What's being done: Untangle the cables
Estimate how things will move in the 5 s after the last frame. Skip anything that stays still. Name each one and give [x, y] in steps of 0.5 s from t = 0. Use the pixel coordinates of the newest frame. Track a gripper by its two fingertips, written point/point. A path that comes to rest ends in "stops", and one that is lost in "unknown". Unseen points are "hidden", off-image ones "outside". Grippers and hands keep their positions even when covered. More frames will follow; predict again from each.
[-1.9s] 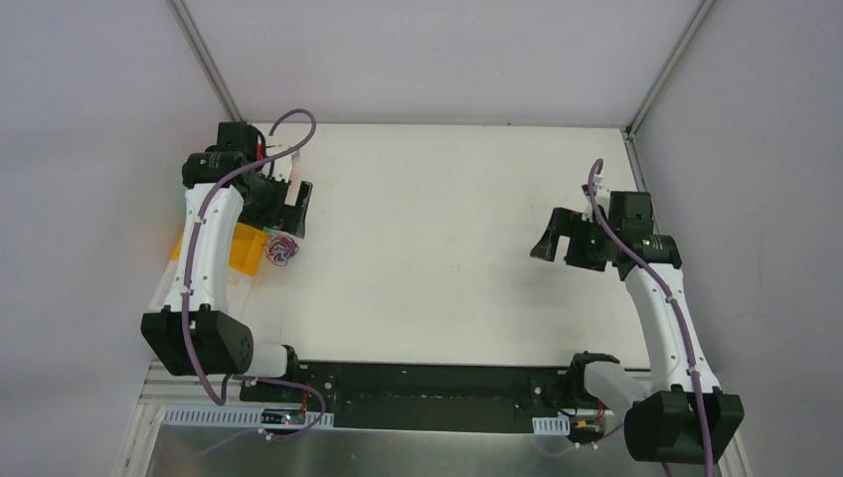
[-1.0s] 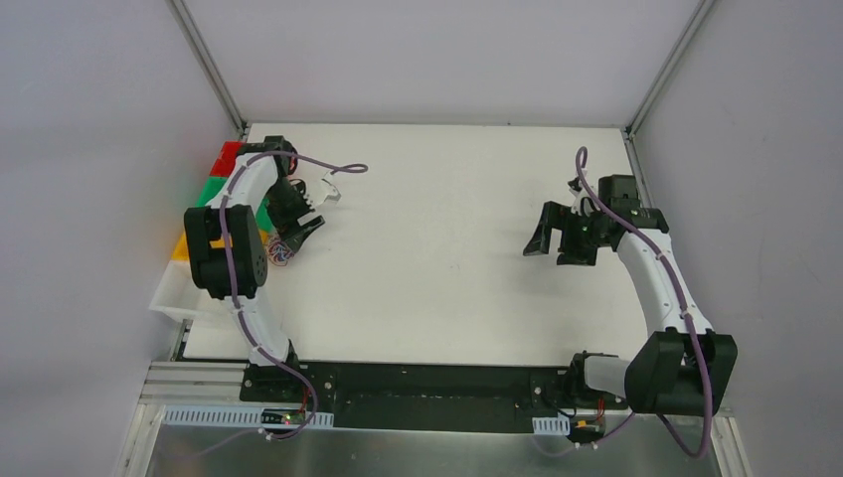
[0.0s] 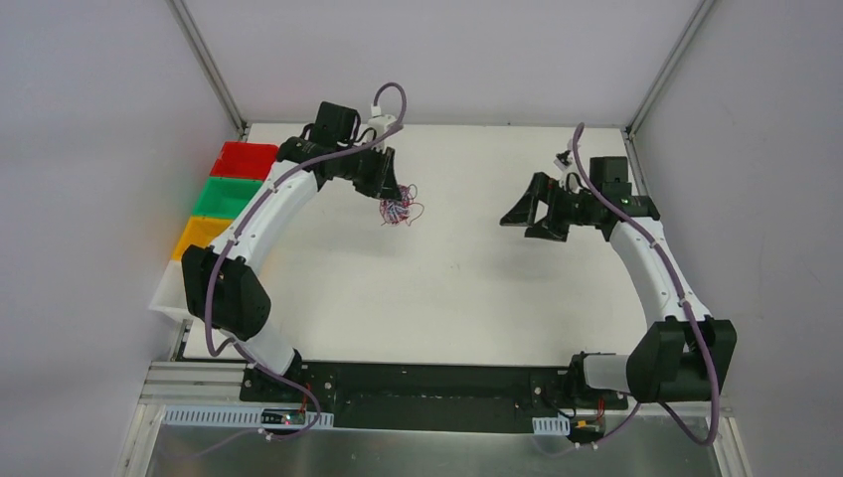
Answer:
tangled multicolored cable bundle: [396, 207] [433, 197] [443, 181] [435, 196] [445, 217] [453, 242] [456, 258] [462, 262] [481, 261] [464, 270] [447, 274]
long red cable: [400, 207] [436, 195] [445, 178] [445, 195] [451, 211] [456, 233] [459, 252] [469, 258] [483, 260] [468, 270] [461, 272]
thin dark cable: [395, 207] [432, 196] [443, 177] [432, 193] [442, 216] [450, 242] [453, 258] [460, 261] [479, 260] [460, 269] [444, 272]
robot's left gripper: [401, 196]/[403, 197] [433, 188]/[435, 187] [444, 173]/[445, 171] [422, 186]/[423, 185] [398, 193]/[406, 187] [417, 241]/[431, 232] [418, 258]/[430, 249] [446, 261]/[458, 254] [449, 258]/[449, 257] [427, 251]/[438, 249] [445, 268]/[446, 268]
robot's right gripper: [501, 222]/[524, 232] [451, 209]/[469, 222] [440, 197]/[446, 202] [462, 206]/[462, 206] [475, 224]/[475, 224] [458, 235]/[458, 235] [462, 255]/[479, 258] [466, 251]/[481, 255] [485, 260]/[490, 261] [480, 267]/[480, 267] [472, 264]/[472, 264]

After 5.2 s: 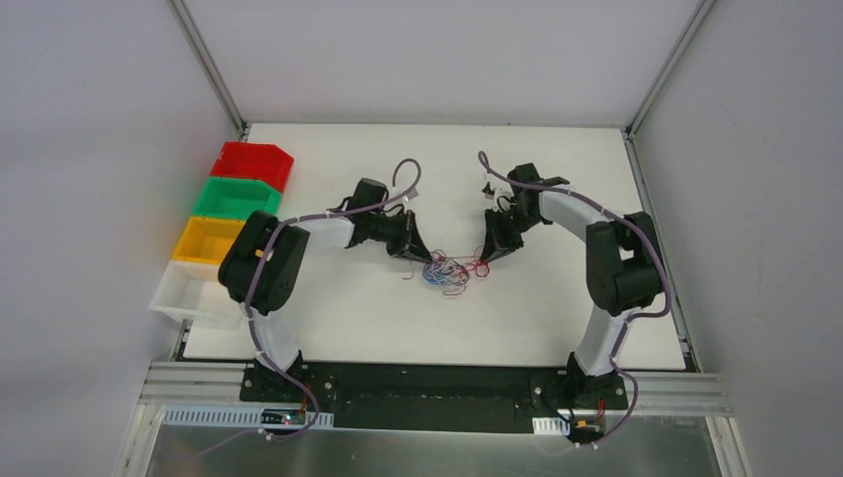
tangled multicolored cable bundle: [444, 273] [406, 260] [386, 256] [373, 260] [384, 271] [387, 278] [389, 275] [399, 265] stops
long red cable: [462, 270] [473, 246] [481, 234] [488, 218] [494, 202] [507, 198] [530, 182] [515, 190] [464, 230] [442, 254] [438, 258]
thin dark cable: [441, 271] [400, 256] [379, 254] [366, 260] [376, 270] [381, 275] [379, 269] [393, 261] stops
robot's left gripper: [430, 259]/[431, 258] [371, 248]/[371, 247] [352, 247]/[353, 246] [336, 259]/[338, 258] [344, 274]/[346, 273] [346, 278]/[347, 278] [334, 279]/[337, 279] [331, 278]/[332, 278] [343, 229]/[359, 234] [426, 225]/[438, 237] [448, 234]/[458, 243]
robot's right gripper: [484, 261]/[484, 261] [553, 238]/[553, 238] [581, 227]/[581, 227] [613, 179]/[613, 179] [632, 133]/[632, 133] [651, 121]/[651, 121] [687, 100]/[687, 100] [670, 96]/[670, 96] [506, 179]/[506, 179] [467, 221]/[467, 221] [464, 230]/[464, 230]

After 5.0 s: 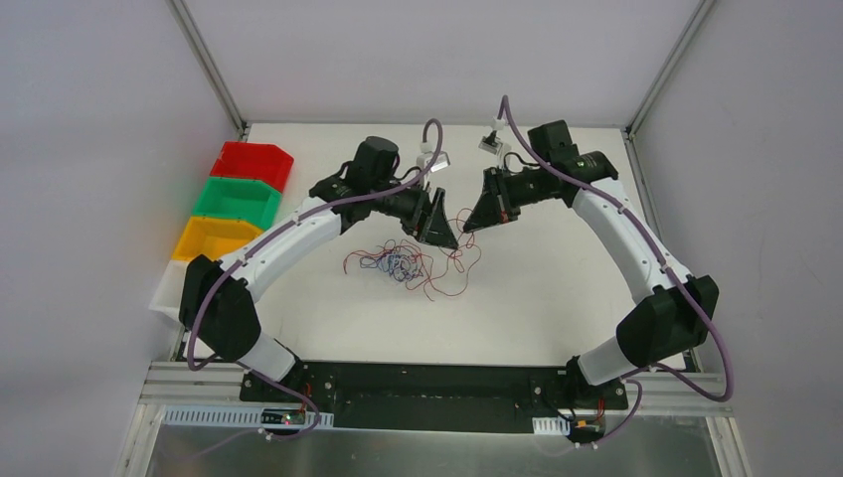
tangled multicolored cable bundle: [399, 265] [399, 265] [399, 265] [399, 265] [407, 257] [509, 185] [452, 273] stops
long red cable: [437, 258] [433, 245] [421, 219] [413, 198] [396, 167] [409, 148] [416, 191] [411, 210] [417, 216] [421, 232] [424, 229]
thin dark cable: [393, 261] [393, 261] [393, 261] [393, 261] [408, 258] [509, 183] [414, 273] stops
robot's left gripper: [449, 235]/[460, 245] [452, 221]/[452, 222] [423, 176]/[424, 176] [412, 140]/[412, 140] [372, 138]/[373, 138] [376, 157]/[377, 157] [421, 211]/[421, 211] [426, 205]/[431, 208] [425, 208]/[432, 214] [421, 203]/[431, 211] [414, 196]/[415, 196]
robot's right gripper: [464, 229]/[464, 229] [475, 199]/[485, 200] [472, 211]/[492, 212] [431, 237]/[454, 236] [427, 186]/[427, 186] [439, 138]/[439, 138] [422, 186]/[422, 186] [410, 190]/[410, 190] [416, 181]/[416, 181] [415, 182]/[415, 182] [406, 183]/[407, 185]

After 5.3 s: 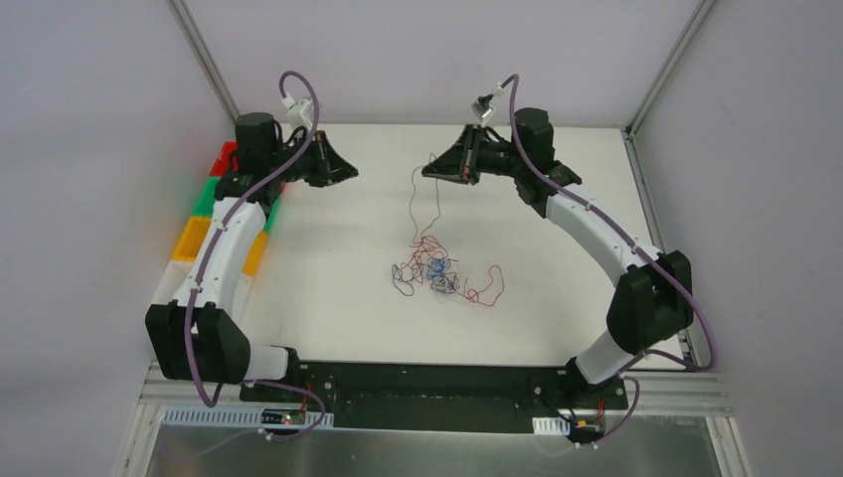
long red cable: [427, 227] [428, 225] [429, 226] [416, 214] [398, 196] [382, 198] [356, 193] [321, 168] [255, 140] [247, 144] [253, 151]
robot's left gripper: [358, 170]/[359, 170] [387, 229]/[405, 236] [420, 234]/[441, 240] [435, 210]/[436, 210] [399, 172]/[399, 172] [370, 170]/[371, 170] [340, 190]/[341, 190] [299, 155]/[301, 156] [231, 119]/[232, 120] [224, 114]/[225, 115] [223, 126]/[224, 127]
robot's right gripper: [421, 172]/[421, 172] [420, 170]/[420, 170] [418, 169]/[418, 169] [436, 157]/[436, 157] [442, 198]/[442, 198] [437, 225]/[456, 219] [439, 228]/[464, 217] [450, 191]/[466, 198] [452, 204]/[468, 211] [453, 211]/[469, 217] [454, 212]/[471, 221]

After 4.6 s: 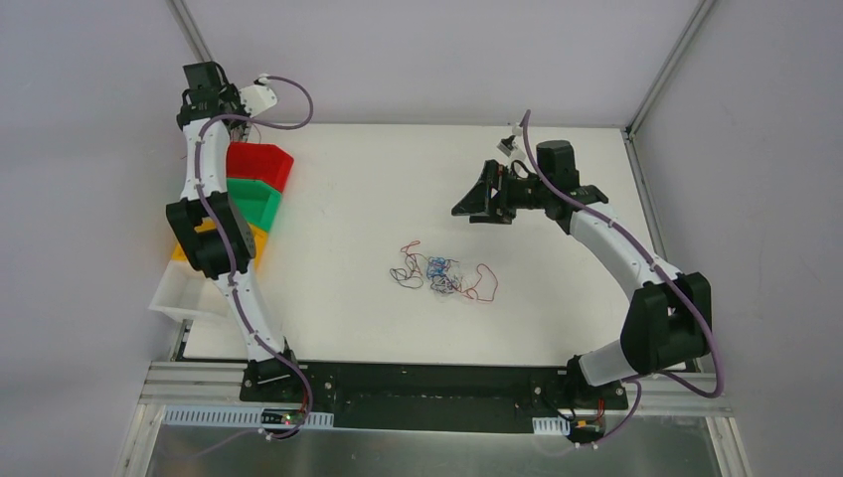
long red cable: [248, 145] [254, 152] [257, 156] [261, 152] [254, 145] [257, 123] [259, 151] [248, 145] [244, 145] [250, 144] [254, 156]
robot's left gripper: [223, 115]/[224, 116] [227, 130]/[227, 131] [252, 151]/[253, 152] [255, 146]/[256, 147] [246, 144]/[247, 145] [233, 100]/[235, 100] [245, 148]/[247, 148] [215, 136]/[216, 137] [225, 148]/[227, 149] [230, 127]/[231, 128] [236, 153]/[243, 156]

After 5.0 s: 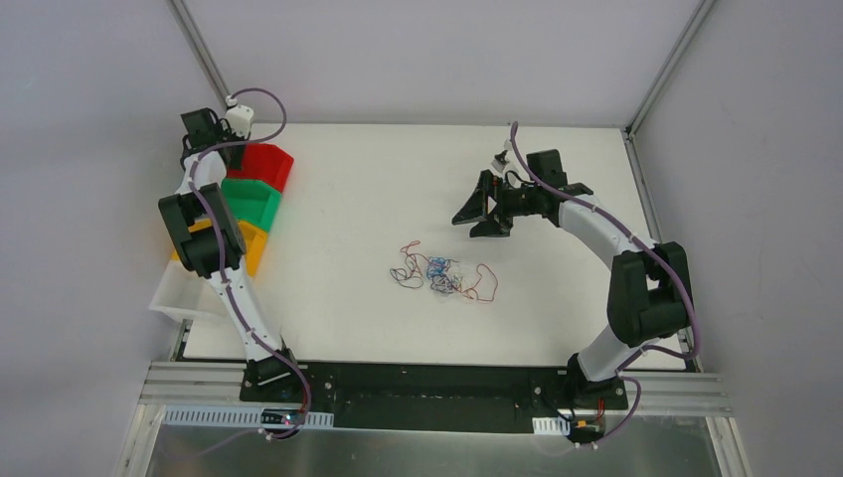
tangled multicolored cable bundle: [447, 275] [447, 275] [447, 275] [447, 275] [447, 275] [447, 275] [471, 275] [511, 264] [522, 245] [502, 233] [496, 216]
thin dark cable: [412, 275] [412, 275] [412, 275] [412, 275] [412, 275] [412, 275] [396, 258] [326, 235] [246, 242] [200, 245] [184, 223]
robot's left gripper: [237, 154]/[243, 156] [219, 139]/[244, 146] [237, 155]/[270, 160] [311, 227]/[336, 243] [367, 280]/[382, 285] [389, 275]/[400, 273] [377, 250]/[378, 250] [277, 233]/[278, 233] [228, 231]/[229, 231] [172, 248]/[174, 248] [158, 211]/[160, 211]
robot's right gripper: [453, 221]/[469, 233] [453, 221]/[469, 233] [467, 236]/[490, 241] [490, 270]/[517, 270] [460, 282]/[483, 277] [433, 272]/[456, 263] [461, 272]/[461, 272] [533, 265]/[533, 265] [522, 237]/[522, 237] [500, 227]/[500, 227] [497, 205]/[497, 205]

